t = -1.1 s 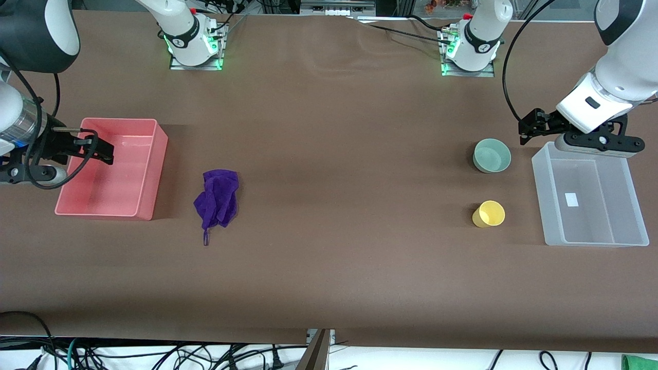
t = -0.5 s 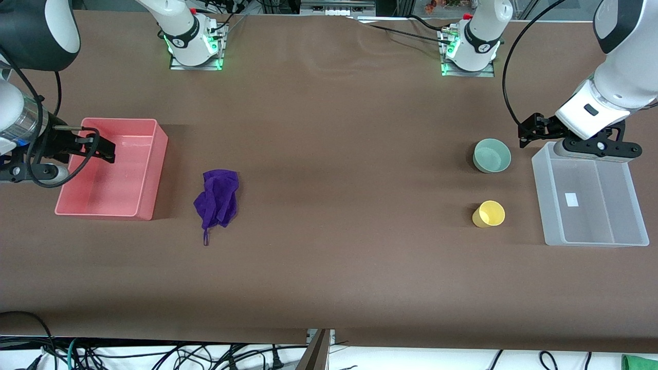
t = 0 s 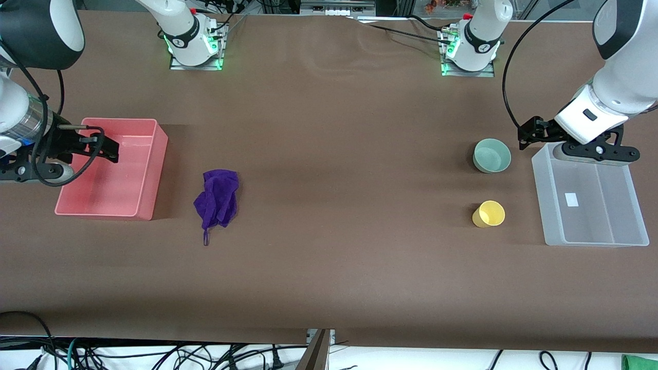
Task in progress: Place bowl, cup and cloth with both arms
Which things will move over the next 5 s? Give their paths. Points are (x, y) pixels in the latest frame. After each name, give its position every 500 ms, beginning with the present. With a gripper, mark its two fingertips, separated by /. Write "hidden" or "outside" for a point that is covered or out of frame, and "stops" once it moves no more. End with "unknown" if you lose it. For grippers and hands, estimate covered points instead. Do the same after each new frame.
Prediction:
purple cloth: (217, 198) (217, 198) (217, 198) (217, 198) (217, 198) (219, 198) (206, 189) (157, 162) (93, 139) (96, 150) (105, 162)
green bowl: (491, 156) (491, 156) (491, 156) (491, 156) (491, 156) (491, 158) (515, 158) (562, 162) (576, 182) (571, 186) (571, 186)
robot's left gripper: (522, 146)/(562, 150) (515, 152)/(551, 157) (519, 165)/(547, 177) (505, 168)/(528, 186) (492, 163)/(509, 183) (493, 170)/(498, 178) (514, 173)/(514, 173) (585, 177)/(586, 178) (582, 197)/(584, 201) (591, 189)/(610, 212) (515, 203)/(540, 214)
robot's right gripper: (73, 160)/(115, 159) (71, 160)/(112, 159) (95, 161)/(134, 159) (169, 196)/(200, 191) (201, 206)/(228, 200) (209, 204)/(232, 199) (208, 197)/(213, 196) (118, 149)/(119, 148) (55, 126)/(55, 125) (83, 147)/(83, 147) (93, 164)/(113, 158)

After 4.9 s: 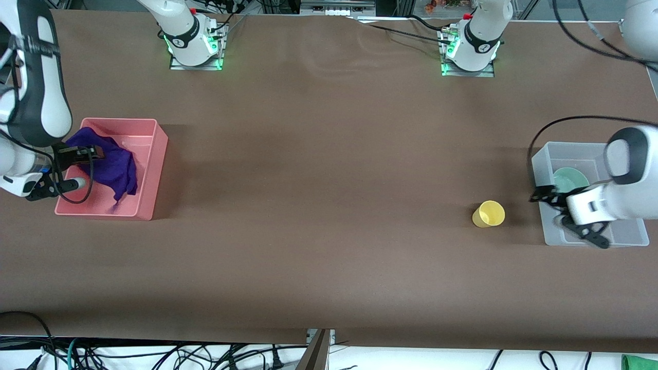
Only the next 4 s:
yellow cup: (488, 214) (488, 214) (521, 199) (553, 185) (569, 178) stops
robot's left gripper: (534, 198)/(561, 214) (496, 213)/(518, 217) (493, 215)/(497, 216) (544, 201)/(545, 202) (597, 173)/(598, 173) (586, 176)/(598, 184) (555, 170)/(590, 185) (518, 159)/(555, 166) (524, 154)/(561, 157)
robot's right gripper: (90, 159)/(103, 156) (78, 163)/(115, 152) (69, 158)/(111, 148) (86, 141)/(127, 136) (80, 134)/(122, 132) (72, 133)/(114, 132) stops

